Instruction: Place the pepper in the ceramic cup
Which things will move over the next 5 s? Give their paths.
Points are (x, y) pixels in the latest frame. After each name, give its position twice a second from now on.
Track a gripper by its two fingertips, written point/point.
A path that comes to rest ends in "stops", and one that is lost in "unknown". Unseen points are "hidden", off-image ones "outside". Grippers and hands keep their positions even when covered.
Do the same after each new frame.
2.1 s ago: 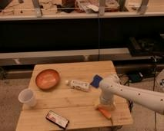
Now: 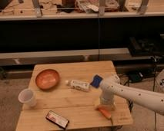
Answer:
orange pepper: (105, 113) (105, 113) (105, 113) (106, 114) (107, 114) (106, 114) (106, 112) (102, 110) (97, 108) (92, 106) (87, 104)
robot's right gripper: (113, 109)/(96, 109) (113, 109)/(96, 109) (113, 109)/(96, 109) (110, 110)/(100, 110) (107, 110)/(103, 110) (107, 110)/(102, 110) (106, 108)/(102, 108) (106, 100)/(101, 100) (100, 93)/(95, 94) (96, 91)/(91, 92) (90, 88)/(85, 90)

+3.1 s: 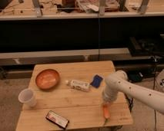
orange pepper: (106, 112) (101, 110) (96, 107) (91, 105) (86, 103) (81, 101) (76, 99) (71, 97) (66, 95) (61, 93) (56, 91)
robot's right gripper: (106, 106)/(102, 106) (105, 98)/(100, 98) (99, 93)/(95, 94) (95, 90)/(90, 91) (88, 88)/(83, 90) (81, 88)/(75, 90) (76, 88)/(71, 90) (69, 87)/(64, 89) (64, 86)/(59, 88) (59, 85)/(54, 87) (55, 85)/(50, 87)

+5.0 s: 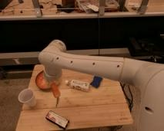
orange pepper: (56, 91) (54, 91) (52, 91) (50, 91) (48, 92) (46, 92) (44, 92) (42, 92) (40, 92) (39, 93) (37, 93)
robot's right gripper: (55, 85)/(50, 87) (51, 84)/(46, 86) (46, 84)/(41, 87) (42, 84)/(37, 87) (38, 84)/(33, 87) (36, 85)/(32, 88) (35, 85)/(31, 89) (34, 86)/(30, 90) (33, 87)/(30, 91) (32, 87)/(29, 92) (31, 88)/(28, 93)

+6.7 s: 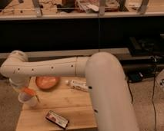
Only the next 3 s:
orange pepper: (30, 92) (26, 91) (23, 90) (20, 89) (21, 90) (22, 91) (23, 93)
robot's right gripper: (24, 88)/(21, 93) (20, 86)/(17, 91) (17, 84)/(13, 89) (14, 85)/(11, 89) (13, 87)/(10, 91) (15, 88)/(11, 93) (17, 88)/(14, 93)

